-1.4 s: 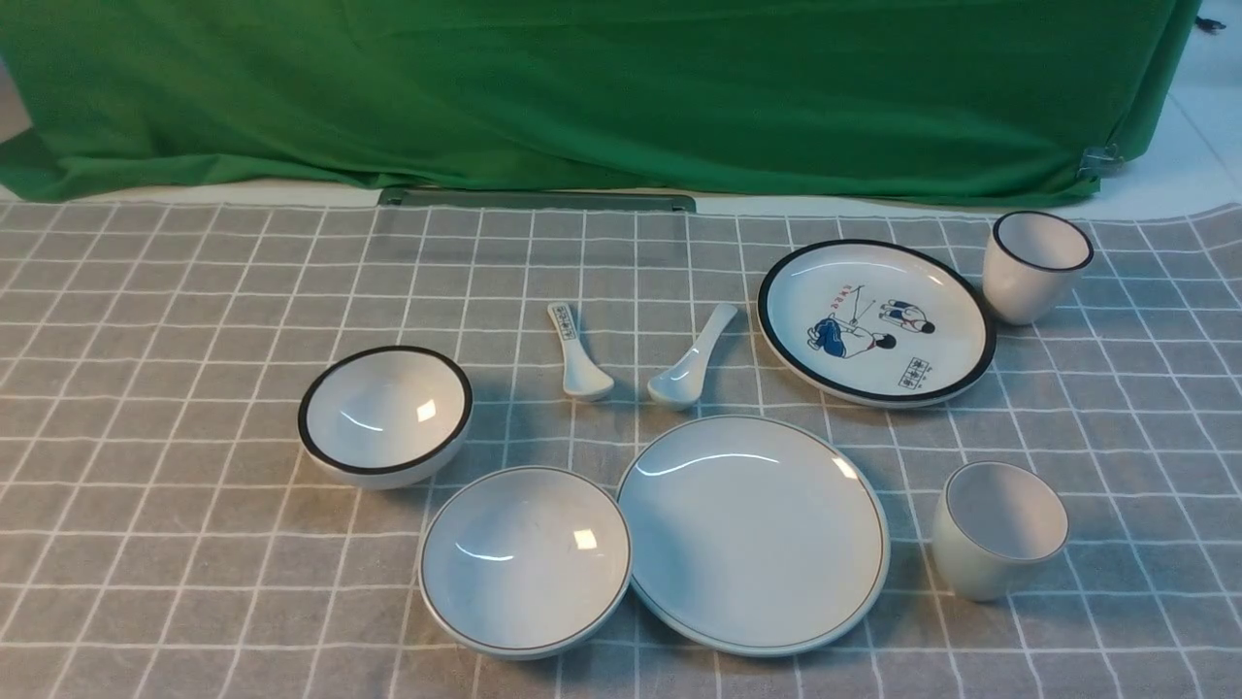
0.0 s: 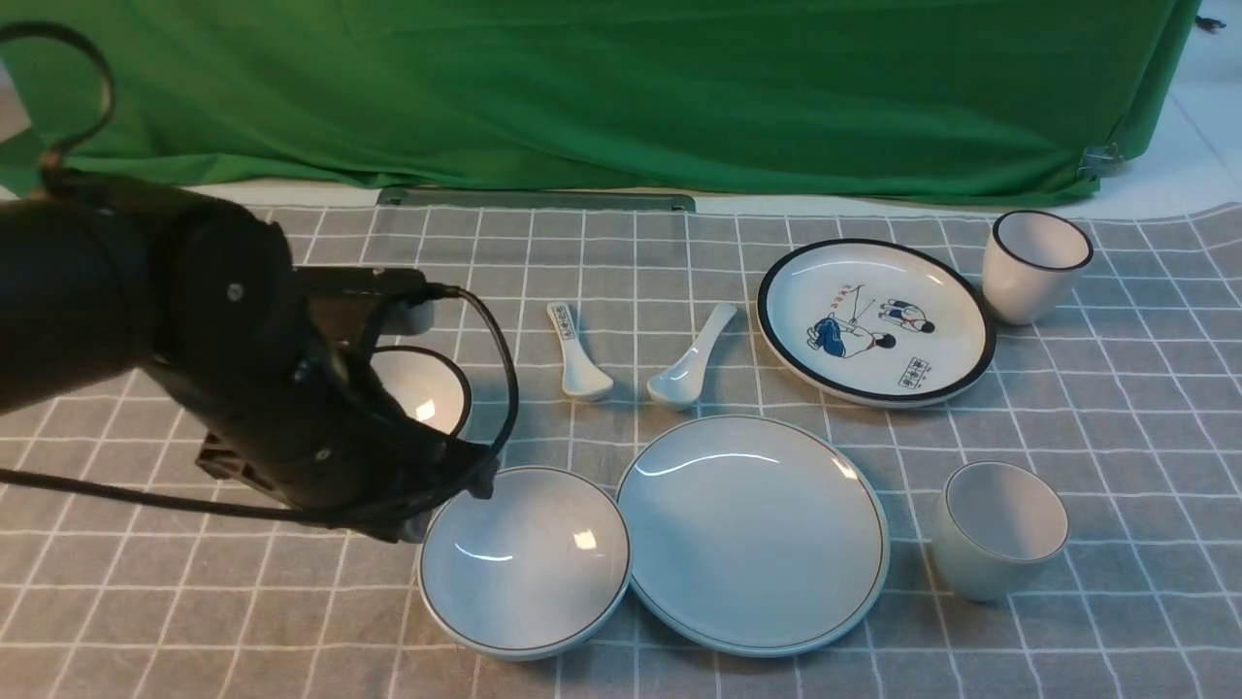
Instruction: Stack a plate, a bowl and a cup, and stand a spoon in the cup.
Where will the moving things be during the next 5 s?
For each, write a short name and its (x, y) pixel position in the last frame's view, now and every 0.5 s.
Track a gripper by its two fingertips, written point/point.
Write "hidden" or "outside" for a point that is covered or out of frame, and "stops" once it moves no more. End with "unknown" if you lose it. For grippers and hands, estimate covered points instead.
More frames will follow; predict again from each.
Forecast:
pale bowl with thin rim: (526, 561) (526, 561) (576, 511) (714, 503) (748, 510) stops
pale cup with thin rim: (997, 530) (997, 530) (997, 530) (997, 530) (997, 530) (997, 530) (998, 523) (999, 509) (827, 431) (767, 466) (766, 475)
robot's left gripper: (393, 476)/(402, 477) (395, 513)/(466, 526) (433, 468)/(438, 468) (627, 429)/(631, 429) (658, 465)/(661, 465) (645, 459)/(682, 462) (571, 304)/(606, 313) (395, 147)/(408, 150) (345, 153)/(358, 156) (351, 266)/(363, 270) (357, 256)/(370, 260)
robot's right gripper: outside outside outside outside outside (1144, 461)/(1206, 449) (1038, 456)/(1108, 445) (1022, 469)/(1035, 467) (853, 377)/(865, 374) (780, 420)/(791, 416) (779, 428)/(792, 424)

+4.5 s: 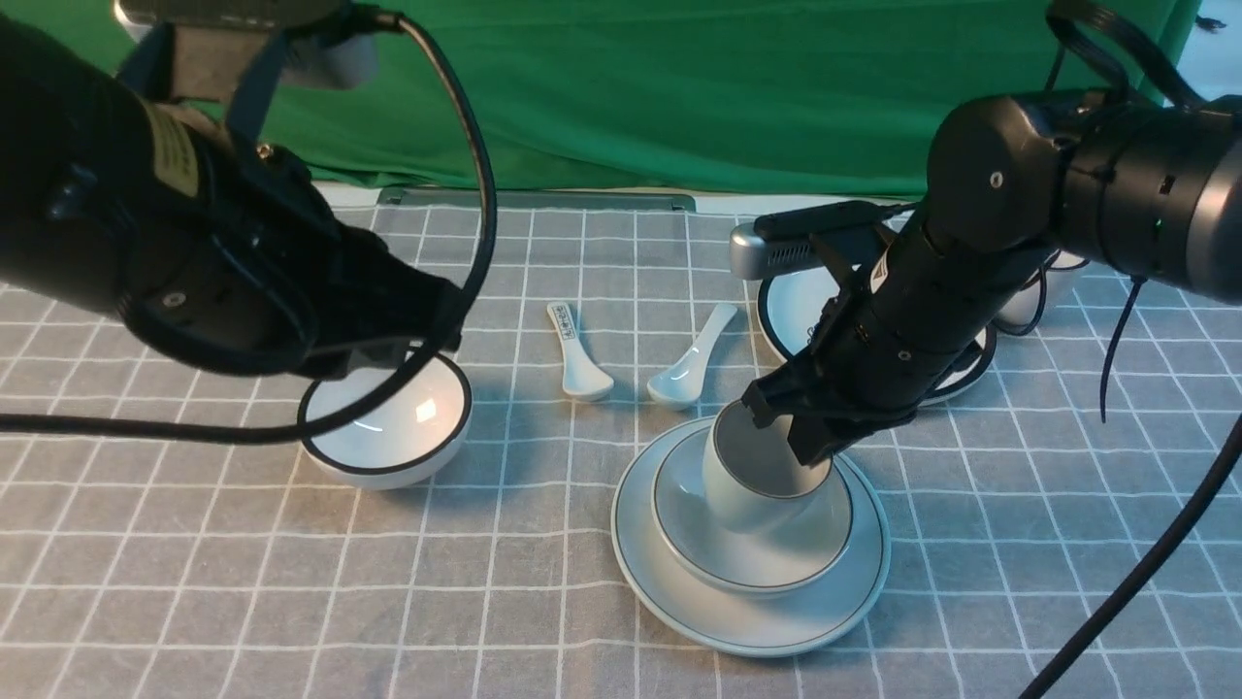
robot's left gripper: (351, 266)/(363, 270) (357, 256)/(370, 260) (358, 255)/(370, 258) (360, 253)/(372, 256) (369, 236)/(382, 239) stops
robot's right gripper: (780, 420)/(791, 416) (779, 428)/(792, 424) (775, 428)/(795, 422) (766, 437)/(797, 427) (772, 437)/(804, 427) (772, 440)/(782, 437) (771, 445)/(781, 442) (782, 437)/(791, 433) (781, 431)/(800, 425) (768, 417)/(819, 400) (786, 221)/(844, 212)

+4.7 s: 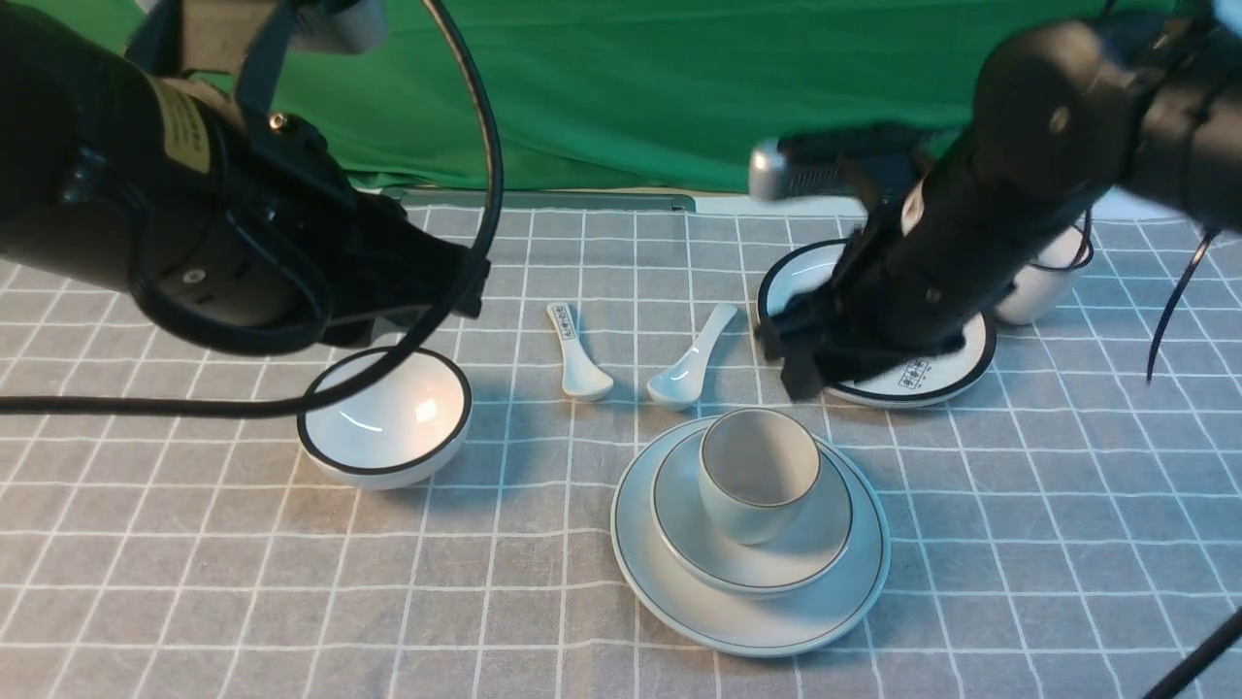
plain white spoon: (691, 359) (691, 359) (691, 359) (691, 359) (686, 359) (680, 358) (717, 330) (765, 297) (790, 291) (757, 355) (750, 382)
robot's left gripper: (375, 231)/(388, 234) (371, 241)/(383, 244) (370, 240)/(382, 244) (364, 243)/(376, 247) (362, 245)/(375, 248) (360, 249)/(372, 252) (359, 250)/(372, 253) (358, 249)/(370, 252) (381, 208)/(393, 211) stops
robot's right gripper: (769, 361)/(826, 344) (759, 195)/(815, 192) (663, 299)/(724, 293) (652, 309)/(712, 304) (651, 322)/(710, 318) (662, 315)/(691, 312) (680, 280)/(689, 279) (780, 57)/(790, 54) (782, 234)/(793, 230) (750, 309)/(760, 304) (736, 338)/(746, 332)

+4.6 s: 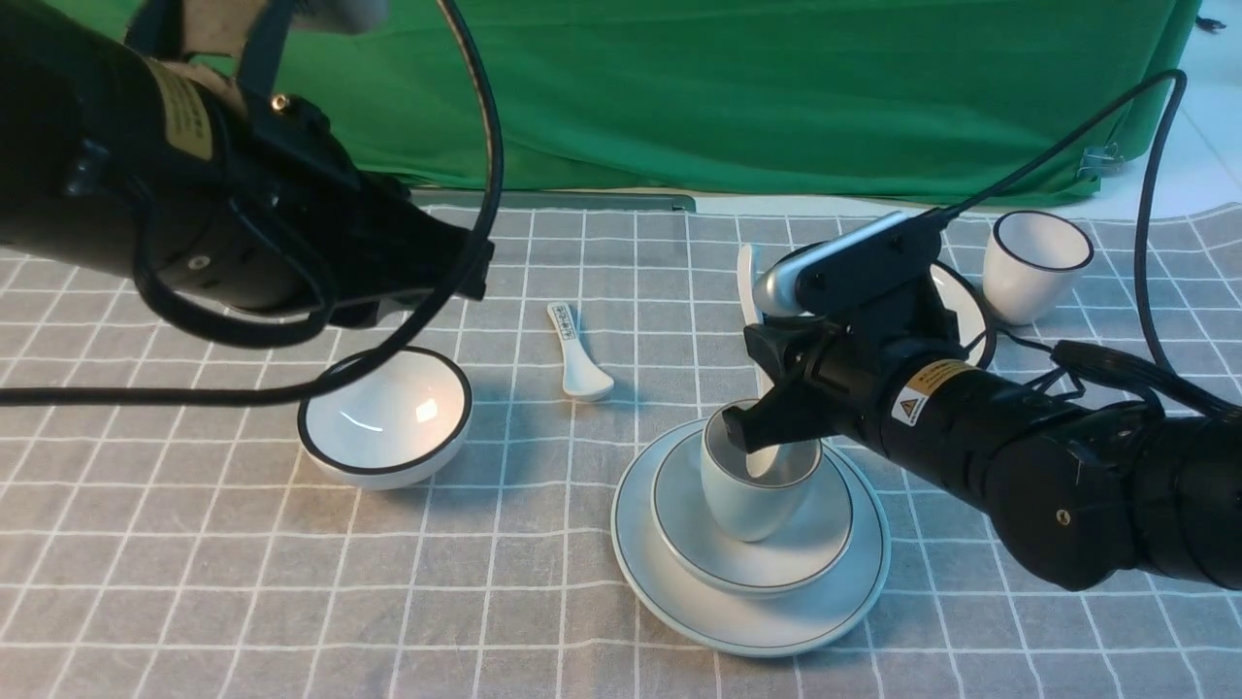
plain white spoon: (755, 363) (748, 387) (742, 411) (738, 428) stops
robot's left gripper: (381, 206)/(393, 210) (380, 206)/(393, 209) (378, 204)/(390, 208) (369, 217)/(381, 221) (346, 209)/(358, 213) (238, 468)/(249, 473) (172, 459)/(184, 464) (170, 469)/(184, 477) outside outside/(20, 605) outside/(17, 605)
robot's right gripper: (750, 309)/(760, 303) (720, 347)/(730, 341) (703, 369)/(728, 351) (754, 388)/(785, 366) (1182, 256)/(1187, 254) outside outside outside outside outside outside

